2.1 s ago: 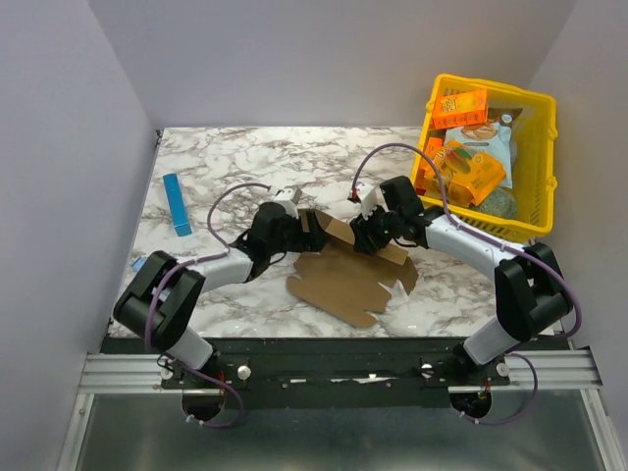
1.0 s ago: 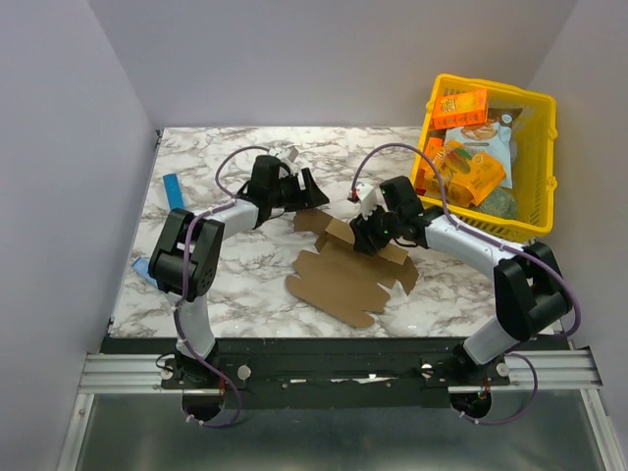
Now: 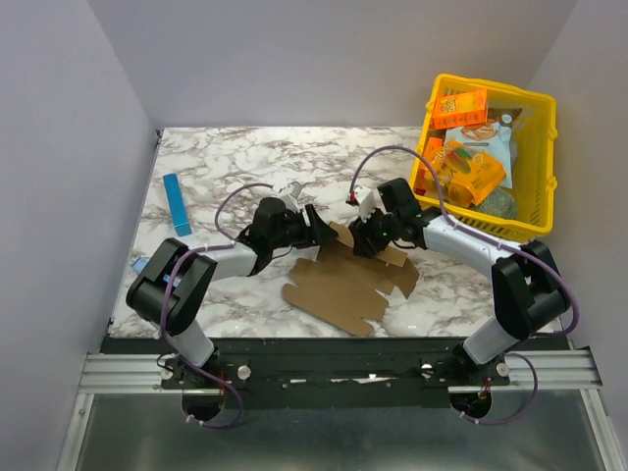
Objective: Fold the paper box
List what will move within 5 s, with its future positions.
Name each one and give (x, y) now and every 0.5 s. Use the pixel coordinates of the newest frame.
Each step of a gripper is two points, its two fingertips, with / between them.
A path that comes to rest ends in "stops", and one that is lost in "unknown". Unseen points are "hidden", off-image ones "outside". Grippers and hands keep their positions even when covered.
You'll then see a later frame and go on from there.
brown cardboard box: (348, 277) (348, 278) (353, 283) (357, 287) (348, 282) (338, 279) (329, 278) (328, 271) (328, 265) (328, 265) (332, 267)
robot's left gripper: (324, 235)/(338, 233) (315, 247)/(328, 250) (313, 245)/(323, 248) (323, 250)/(326, 252) (310, 250)/(310, 250) (296, 251)/(296, 251) (283, 234)/(313, 241) (291, 196)/(319, 200) (304, 207)/(329, 211) (304, 191)/(329, 198) (304, 206)/(327, 212)
robot's right gripper: (355, 252)/(365, 240) (355, 252)/(365, 240) (354, 254)/(364, 241) (355, 257)/(367, 242) (361, 251)/(374, 237) (356, 238)/(362, 231) (355, 240)/(356, 239) (354, 228)/(355, 227) stops

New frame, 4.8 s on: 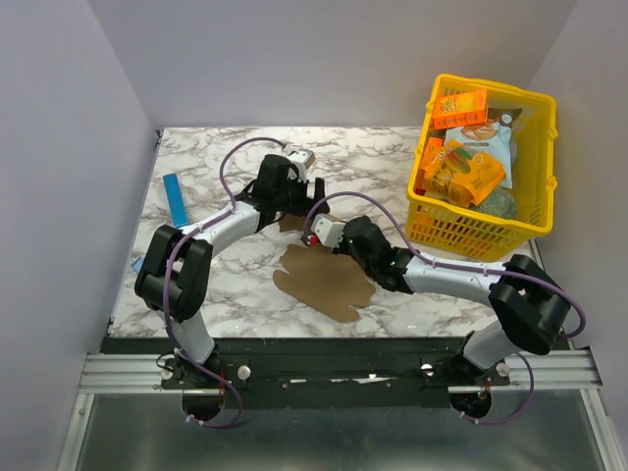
brown cardboard box: (330, 265) (338, 272) (332, 279) (327, 259) (326, 260) (332, 275) (324, 273) stops
robot's left gripper: (304, 201)/(328, 208) (304, 210)/(324, 214) (299, 212)/(323, 216) (291, 197)/(317, 197) (298, 209)/(318, 209) (303, 222)/(314, 221) (292, 214)/(315, 214) (292, 226)/(309, 227) (301, 225)/(316, 229) (304, 225)/(310, 227) (309, 225)/(309, 225)

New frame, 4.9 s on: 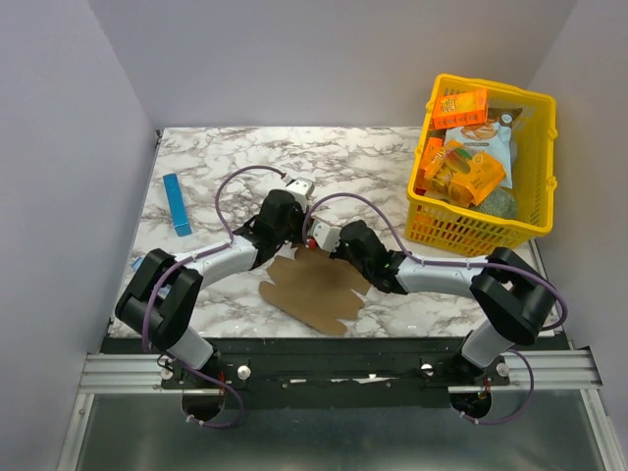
brown cardboard box: (322, 276) (326, 275) (327, 280) (327, 279) (329, 277) (339, 273) stops
robot's left gripper: (308, 225)/(308, 225) (306, 226)/(306, 226) (304, 233)/(304, 233) (303, 231)/(303, 231) (302, 231)/(302, 231) (288, 220)/(314, 232) (272, 196)/(300, 200) (282, 202)/(303, 203) (291, 225)/(307, 229) (304, 216)/(312, 218) (312, 217)/(319, 219)
robot's right gripper: (346, 234)/(347, 234) (341, 237)/(361, 213) (340, 235)/(361, 213) (327, 251)/(342, 232) (329, 253)/(338, 242) (341, 255)/(351, 243) (340, 253)/(351, 239) stops

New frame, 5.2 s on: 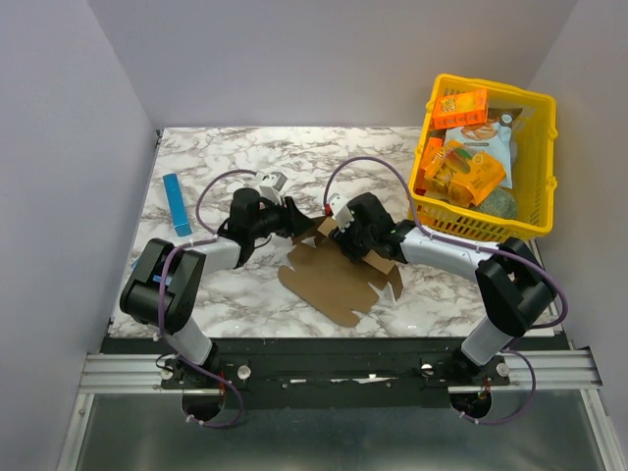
robot's left gripper: (306, 219)/(315, 221) (303, 232)/(307, 233) (306, 227)/(306, 227) (307, 226)/(307, 226) (308, 225)/(308, 225) (309, 223)/(309, 223) (310, 222)/(310, 222) (318, 238)/(321, 240) (310, 241)/(331, 251) (298, 222)/(318, 234) (287, 223)/(308, 231)

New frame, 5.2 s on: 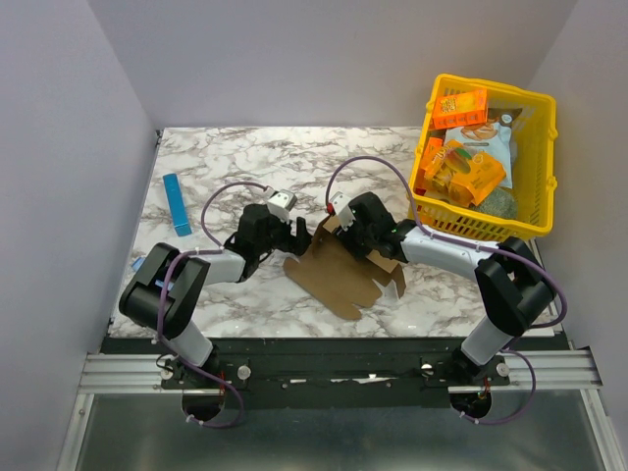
brown cardboard box: (344, 266) (344, 266) (342, 267) (340, 266) (340, 267) (341, 269) (339, 270) (338, 270) stops
robot's left gripper: (293, 227)/(313, 237) (304, 229)/(324, 243) (312, 225)/(326, 236) (321, 231)/(322, 232) (317, 226)/(318, 227) (316, 229)/(327, 235) (324, 232)/(324, 232) (304, 241)/(304, 241) (299, 245)/(299, 245) (296, 246)/(296, 246) (293, 247)/(293, 247)
robot's right gripper: (348, 249)/(358, 236) (347, 250)/(358, 237) (342, 252)/(352, 238) (341, 251)/(351, 238) (340, 249)/(350, 236) (342, 255)/(354, 242) (344, 260)/(365, 239) (359, 237)/(390, 228) (351, 240)/(380, 242) (345, 240)/(373, 242) (341, 239)/(369, 242)

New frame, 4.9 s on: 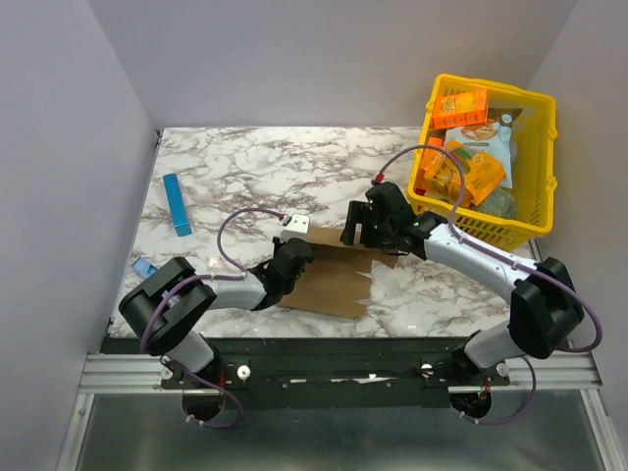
robot's right gripper: (341, 239)/(369, 242) (347, 238)/(376, 241) (339, 241)/(365, 244) (340, 240)/(358, 246) (344, 239)/(353, 243) (341, 236)/(357, 244) (365, 266)/(381, 273) (363, 259)/(378, 265) (361, 260)/(376, 267) (361, 261)/(372, 265) (359, 261)/(369, 265)

